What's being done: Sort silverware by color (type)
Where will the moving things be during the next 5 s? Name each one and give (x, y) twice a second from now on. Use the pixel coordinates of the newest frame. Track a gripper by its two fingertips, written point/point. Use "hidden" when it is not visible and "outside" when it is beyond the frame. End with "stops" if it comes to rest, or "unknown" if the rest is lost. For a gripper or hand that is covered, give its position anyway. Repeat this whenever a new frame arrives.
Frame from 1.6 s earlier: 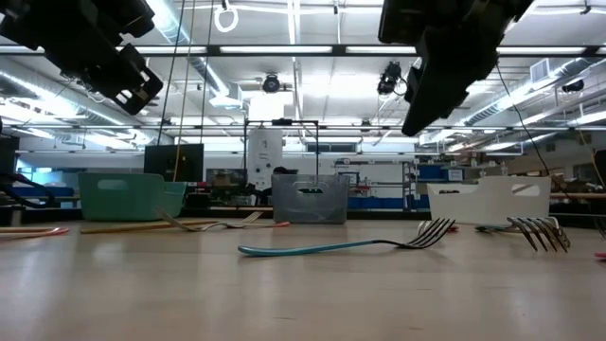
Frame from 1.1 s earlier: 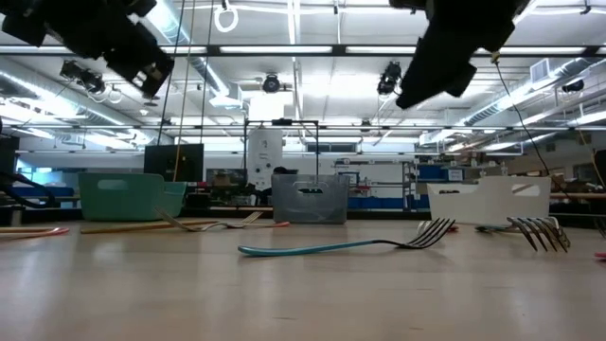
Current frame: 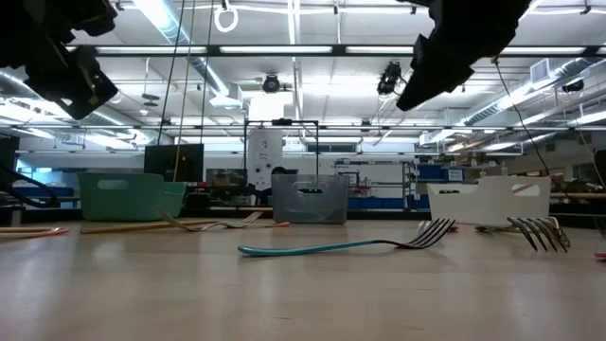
robot's left gripper: (91, 99)/(66, 75) (151, 158)/(143, 149) (195, 138)/(191, 131) (184, 124)/(175, 108) (128, 166)/(117, 152) (93, 151)/(88, 137) (12, 164)/(13, 152) (3, 168)/(6, 159) outside outside outside
robot's right gripper: (409, 96)/(402, 108) (394, 96)/(390, 106) (394, 99)/(391, 109) (463, 132)/(451, 142) (492, 157)/(477, 162) (455, 159)/(446, 160) (437, 153)/(430, 154) (398, 133)/(392, 135) (395, 133)/(390, 135) (395, 134)/(390, 136) (386, 138)/(382, 137)

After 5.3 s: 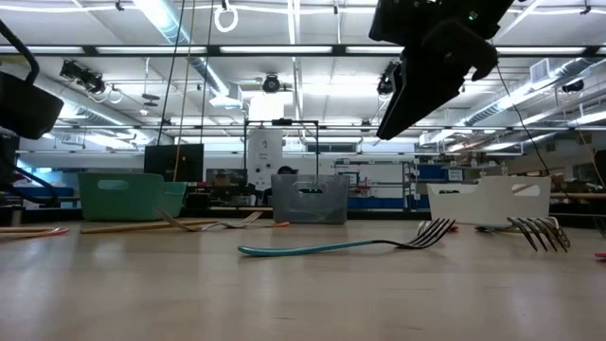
gold fork: (15, 230) (15, 230) (19, 221) (24, 209) (42, 192) (109, 152) (176, 113) (231, 94) (256, 101) (262, 99) (268, 97)
red-handled utensil: (30, 235) (30, 235) (34, 236) (39, 237) stops
robot's left gripper: outside outside outside outside outside (91, 127)/(90, 127) (177, 107)/(177, 108) (230, 108)/(230, 109) (257, 119)/(258, 119) (269, 113)/(270, 112) (278, 94)/(279, 92)
robot's right gripper: (385, 137)/(381, 137) (380, 135)/(377, 136) (377, 138)/(374, 138) (375, 136)/(372, 136) (371, 134)/(368, 134) (360, 127)/(357, 128) (342, 114)/(341, 110) (355, 115)/(355, 113) (349, 97)/(348, 96) (341, 84)/(336, 75) (300, 33)/(299, 28)

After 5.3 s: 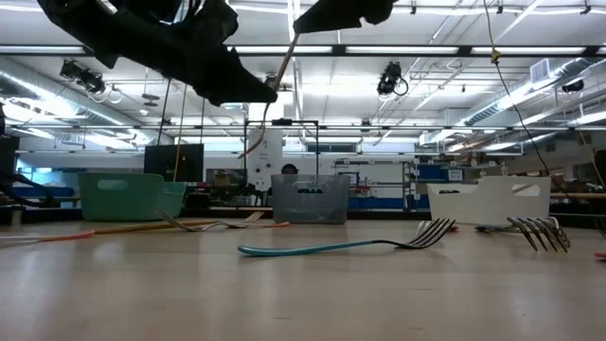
gold fork: (272, 96) (272, 113) (273, 131) (276, 134) (285, 122) (289, 117) (301, 105) (313, 88) (315, 90) (310, 96) (304, 103)
robot's left gripper: (276, 100)/(276, 99) (266, 118)/(266, 118) (268, 147)/(268, 148) (270, 144)/(270, 144) (283, 128)/(283, 129) (287, 125)/(288, 126) (302, 110)/(303, 110) (315, 94)/(316, 93) (318, 94)/(319, 93) (314, 102)/(316, 100) (313, 103)/(314, 100)
robot's right gripper: (295, 31)/(296, 29) (299, 45)/(300, 47) (302, 48)/(304, 49) (303, 55)/(304, 57) (310, 67)/(311, 69) (314, 44)/(319, 44) (325, 42)/(329, 45) (329, 61)/(332, 62) (338, 93)/(333, 80) (332, 96)/(325, 82) (317, 91)/(309, 77)

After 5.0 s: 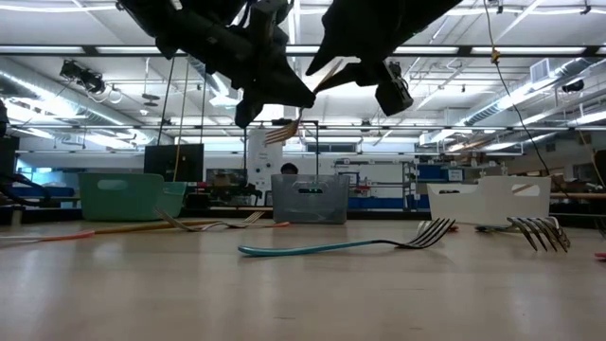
gold fork: (304, 103) (303, 104) (303, 106) (304, 103) (305, 101) (305, 97) (304, 92) (300, 95) (297, 98) (297, 93) (300, 88)
robot's left gripper: (313, 103)/(314, 100) (312, 104)/(313, 101) (311, 105)/(312, 102) (315, 96)/(316, 93) (316, 93)/(317, 90) (316, 93)/(317, 89) (315, 97)/(319, 80) (311, 101)/(312, 98) (311, 100)/(312, 96) (315, 91)/(315, 87) (317, 90)/(320, 73)
robot's right gripper: (317, 91)/(309, 77) (320, 89)/(314, 77) (327, 93)/(320, 82) (319, 95)/(311, 83) (316, 97)/(310, 88) (314, 92)/(314, 92) (313, 92)/(313, 92) (316, 92)/(314, 88) (322, 97)/(309, 77) (314, 94)/(309, 86) (313, 92)/(311, 88)

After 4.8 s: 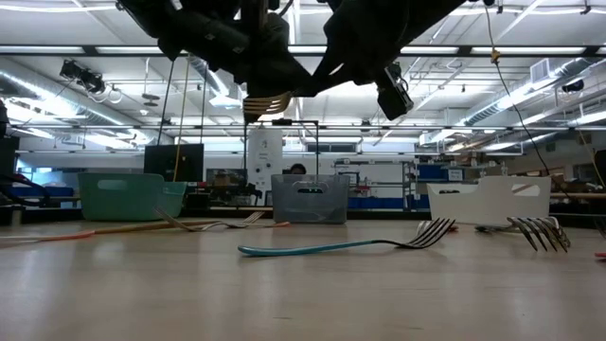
gold fork: (297, 90) (305, 86) (324, 105) (340, 120) (358, 110) (377, 92) (393, 113) (423, 133) (454, 154) (478, 170) hidden
robot's left gripper: (317, 90)/(318, 82) (307, 74)/(308, 51) (277, 73)/(277, 63) (253, 97)/(252, 95) (251, 91)/(249, 90) (255, 71)/(255, 69) (252, 53)/(254, 49) (248, 66)/(243, 60) stops
robot's right gripper: (313, 91)/(312, 89) (318, 86)/(316, 83) (334, 115)/(332, 111) (344, 135)/(341, 131) (366, 121)/(364, 119) (379, 101)/(379, 100) (392, 124)/(393, 123) (427, 153)/(427, 152) (472, 161)/(473, 160) (489, 173)/(489, 171) (489, 185)/(489, 182)

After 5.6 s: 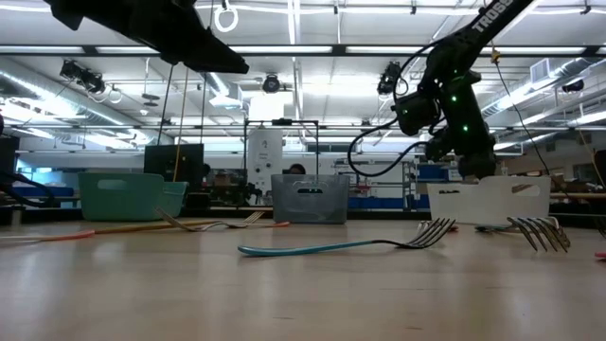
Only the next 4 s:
robot's left gripper: (248, 70)/(244, 64) (247, 72)/(243, 65) (236, 93)/(232, 85) (221, 112)/(219, 101) (180, 150)/(181, 139) (159, 166)/(164, 155) (169, 189)/(175, 181) (146, 177)/(148, 169) (5, 186)/(11, 172)
robot's right gripper: (490, 186)/(489, 179) (475, 169)/(475, 163) (449, 166)/(450, 161) (411, 164)/(413, 161) (354, 145)/(357, 146) (312, 112)/(316, 118) (300, 92)/(304, 99) (305, 98)/(310, 106) (303, 94)/(308, 99)

